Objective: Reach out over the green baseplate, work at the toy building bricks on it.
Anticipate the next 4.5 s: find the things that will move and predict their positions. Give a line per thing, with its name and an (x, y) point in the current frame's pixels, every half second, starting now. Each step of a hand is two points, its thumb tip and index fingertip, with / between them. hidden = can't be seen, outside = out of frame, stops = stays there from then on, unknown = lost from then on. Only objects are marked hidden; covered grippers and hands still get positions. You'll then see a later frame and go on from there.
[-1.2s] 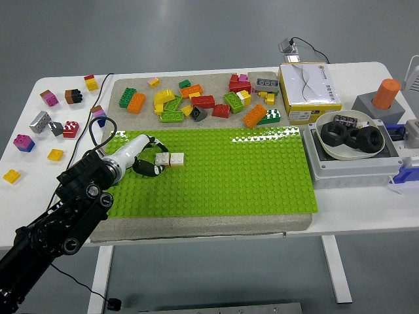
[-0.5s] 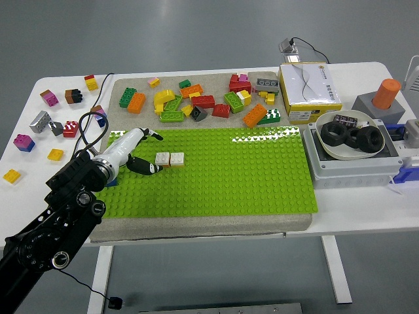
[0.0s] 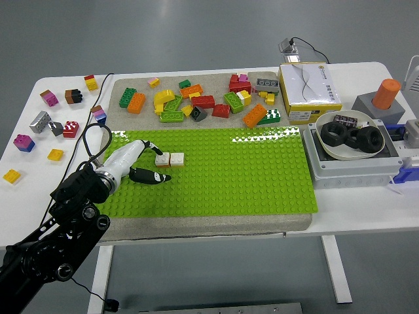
white and black robot hand: (171, 177)/(162, 154) (174, 182)/(165, 159) (176, 182)/(167, 160) (172, 166)/(161, 146) (148, 161)/(142, 143) (148, 154)/(144, 138) (152, 154)/(149, 138) stops

